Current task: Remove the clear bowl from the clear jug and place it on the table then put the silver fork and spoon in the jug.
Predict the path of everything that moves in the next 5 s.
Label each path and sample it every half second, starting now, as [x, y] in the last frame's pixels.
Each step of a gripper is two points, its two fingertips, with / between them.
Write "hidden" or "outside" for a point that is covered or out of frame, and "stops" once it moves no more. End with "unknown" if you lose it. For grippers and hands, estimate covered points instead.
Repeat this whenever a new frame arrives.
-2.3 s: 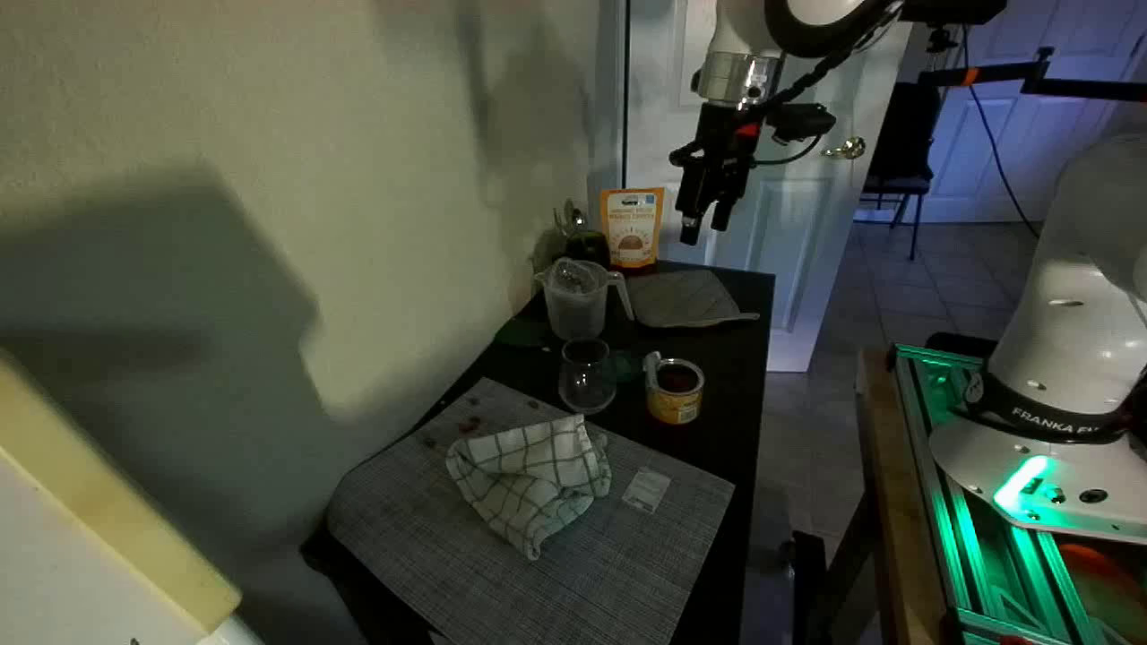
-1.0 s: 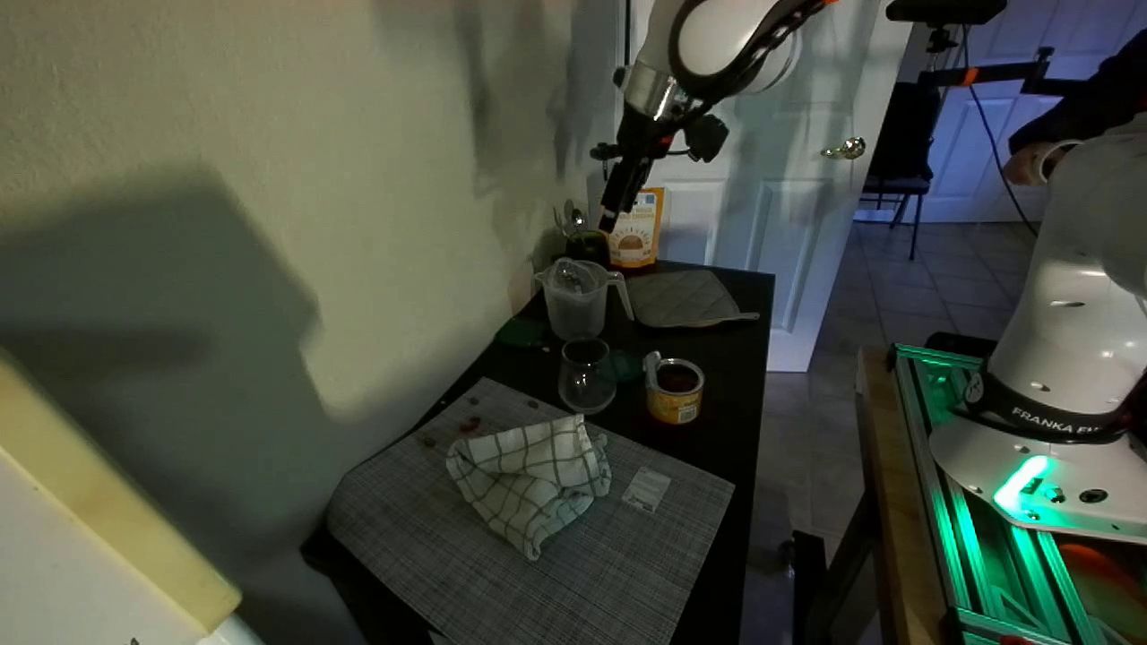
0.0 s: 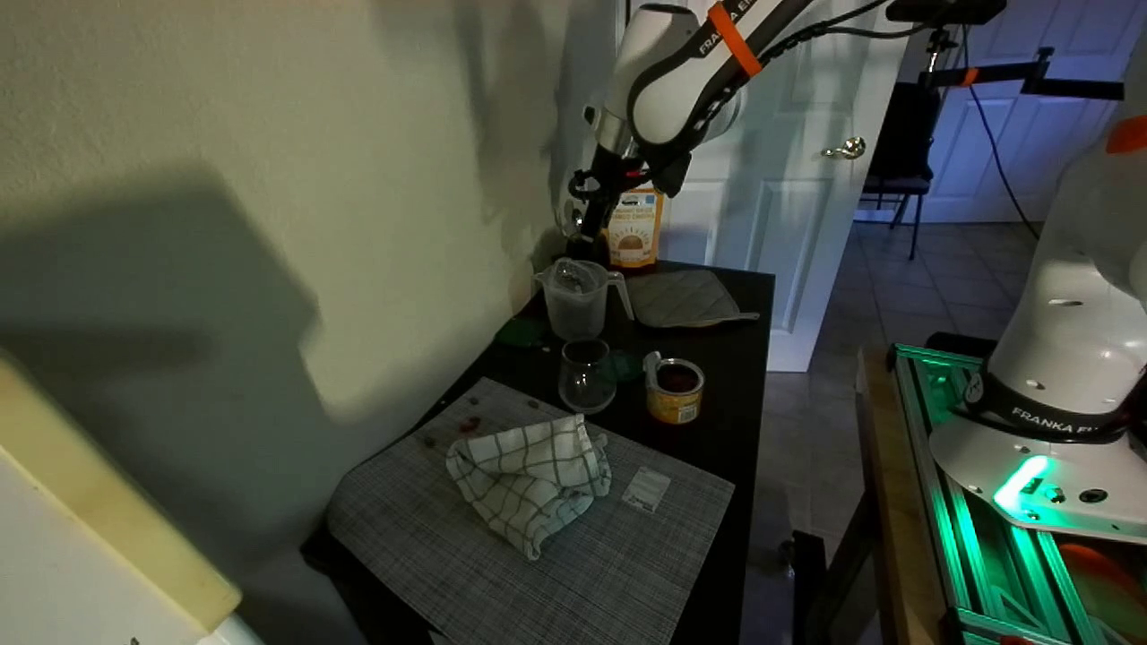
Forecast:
clear plastic bowl: [573, 279] [573, 279] [573, 279] [573, 279] [573, 279] [575, 265] [616, 242] [691, 258] [719, 299] [727, 336] [729, 345]
gripper: [601, 226]/[587, 250] [600, 245]/[587, 265] [587, 252]/[579, 272] [583, 266]/[578, 283] [590, 275]/[588, 280] [579, 264]/[578, 266] [614, 231]/[614, 233] [709, 249]/[710, 251] [726, 294]/[726, 297] [742, 327]/[741, 330] [732, 302]/[728, 314]

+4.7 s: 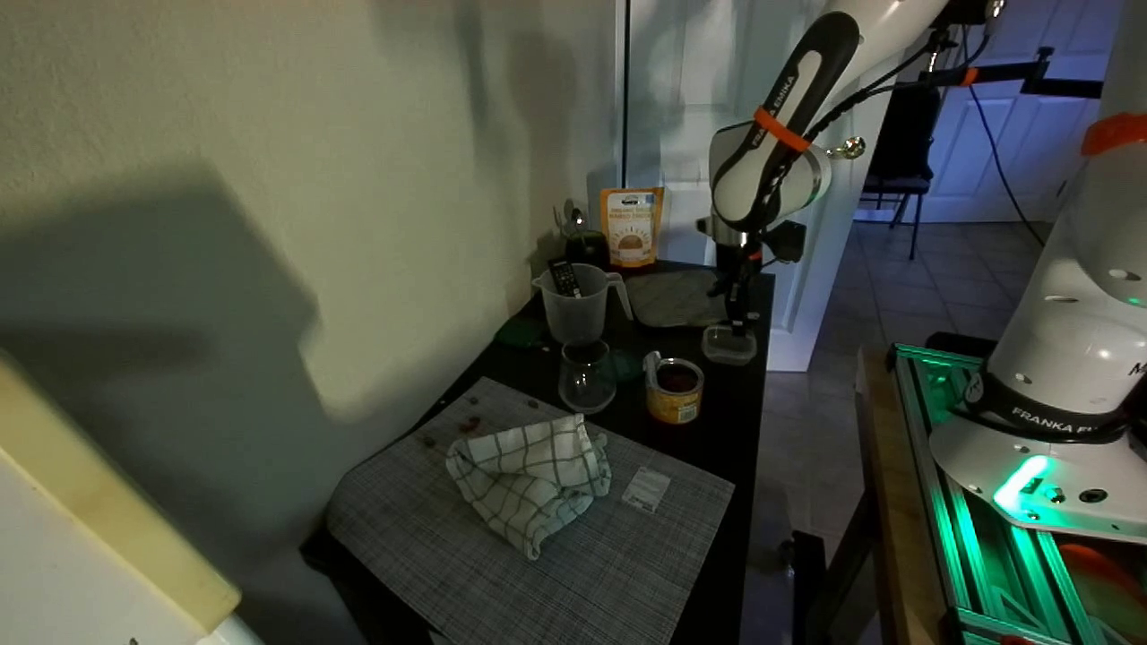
gripper: [741, 329]/[739, 334] [725, 252]/[715, 267] [707, 201]/[691, 215] [673, 183]/[662, 194] [635, 198]/[633, 217] [627, 200]/[622, 219] [602, 209]/[596, 223] [589, 227]/[585, 237] stops

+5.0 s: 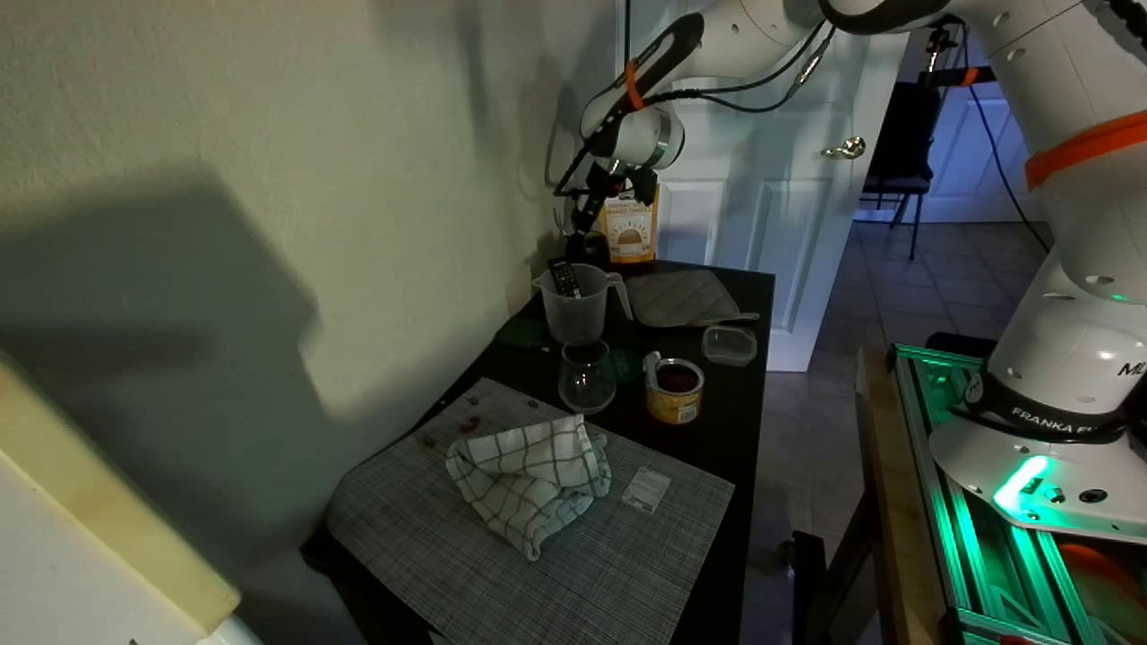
silver spoon: [582, 238] [582, 238] [581, 238] [581, 238] [580, 239] [578, 239] [576, 240] [572, 242] [568, 244] stops
gripper: [582, 233]/[579, 241] [577, 238]/[575, 245] [576, 239]/[574, 245] [576, 242]/[576, 243] [578, 239]/[576, 248] [579, 240]/[578, 247] [579, 239]/[577, 249] [571, 244]/[570, 251] [572, 260]/[572, 260] [587, 246]/[587, 246] [603, 235]/[603, 235]

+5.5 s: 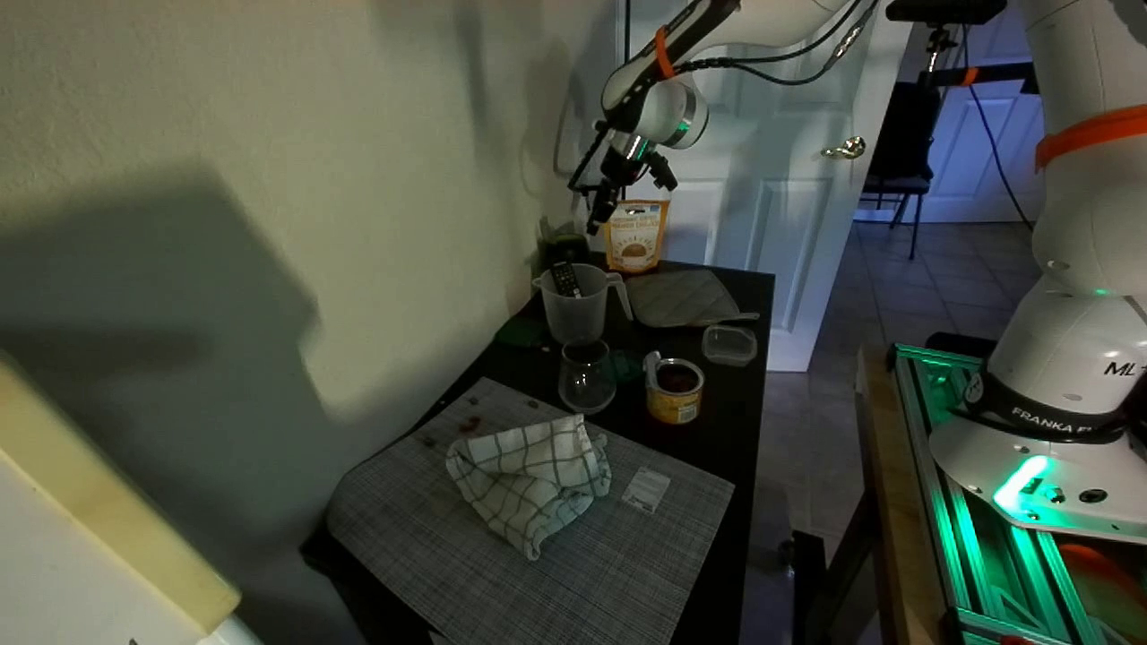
silver spoon: [557, 247] [557, 247] [557, 247] [557, 247] [558, 247] [559, 246] [568, 237] [575, 224] [569, 210] [569, 201] [571, 198]
silver fork: [554, 247] [554, 247] [554, 247] [554, 247] [555, 247] [557, 246] [568, 237] [575, 226] [570, 213] [571, 206] [573, 204]
gripper: [592, 228]/[592, 234] [583, 215]/[584, 231] [566, 221]/[565, 240] [555, 234]/[552, 246] [551, 234]/[547, 244] [549, 236]/[549, 238] [561, 222]/[560, 224] [571, 214]/[571, 215] [563, 197]/[563, 199] [562, 186]/[562, 188] [566, 185]/[566, 187]

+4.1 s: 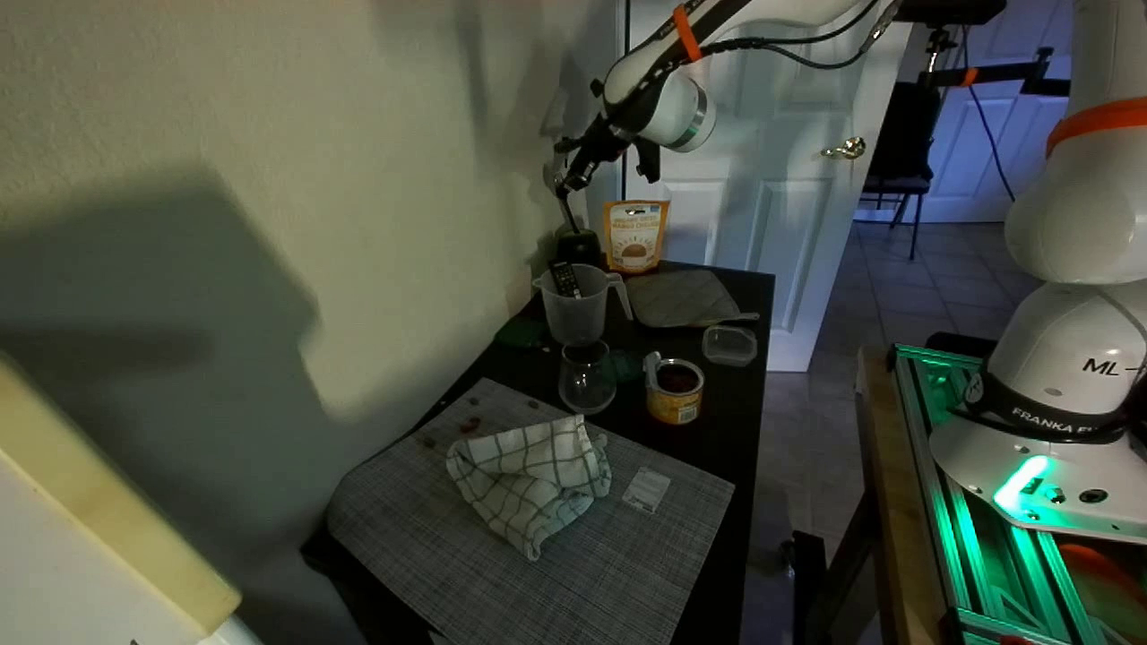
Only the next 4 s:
silver spoon: [566, 206] [570, 199] [571, 205] [568, 228] [570, 245] [577, 257] [582, 267] [582, 271] [581, 288]
silver fork: [568, 210] [571, 204] [572, 209] [568, 232] [570, 248] [575, 260] [581, 271] [580, 274] [577, 290]
gripper: [561, 193]/[561, 195] [565, 185]/[564, 186] [566, 189]/[566, 191] [565, 219]/[566, 221] [568, 243]/[568, 245] [583, 261]/[583, 263] [588, 265]/[589, 267] [593, 265]/[593, 267] [596, 261]/[602, 277]

